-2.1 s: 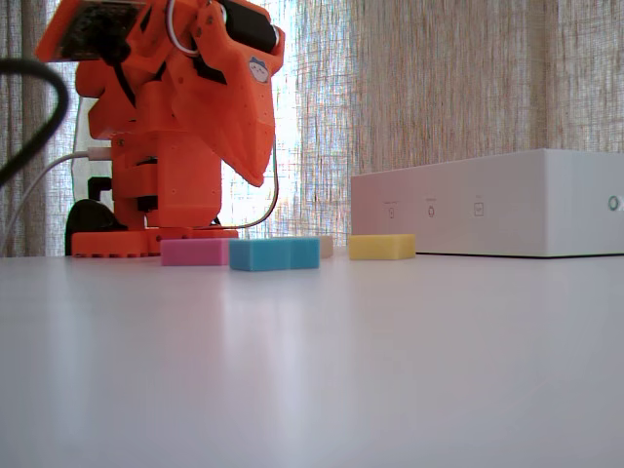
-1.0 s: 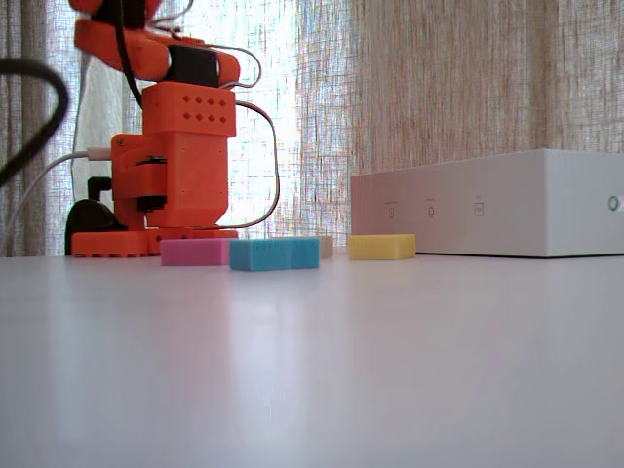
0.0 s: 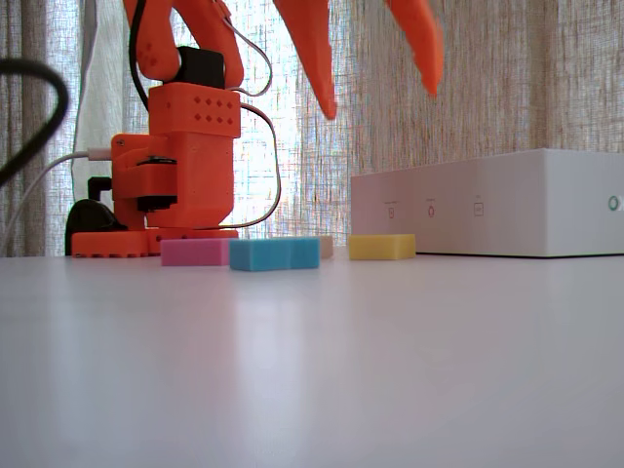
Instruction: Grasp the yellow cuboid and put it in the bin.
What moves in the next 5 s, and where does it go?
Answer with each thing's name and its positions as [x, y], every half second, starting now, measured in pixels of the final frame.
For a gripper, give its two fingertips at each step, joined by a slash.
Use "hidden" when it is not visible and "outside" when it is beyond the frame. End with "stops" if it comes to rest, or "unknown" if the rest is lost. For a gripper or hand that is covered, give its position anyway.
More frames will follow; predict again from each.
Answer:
yellow cuboid: [382, 247] [382, 247] [382, 247] [382, 247] [382, 247] [437, 165] [492, 84] [535, 19] hidden hidden hidden
orange gripper: [331, 118]/[433, 95] [331, 175]/[430, 162] [331, 231]/[427, 229] [339, 247]/[435, 247] [344, 257]/[428, 257] [408, 180]/[472, 165] [471, 103]/[516, 74] [522, 41]/[551, 0] outside outside [318, 5]/[327, 0]

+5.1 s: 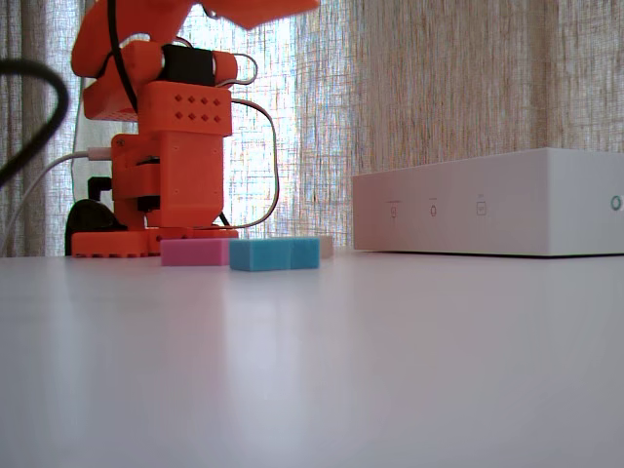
orange gripper: [318, 5]/[327, 0] [268, 163]/[310, 114] [264, 179]/[270, 171] [262, 186]/[266, 181] stops

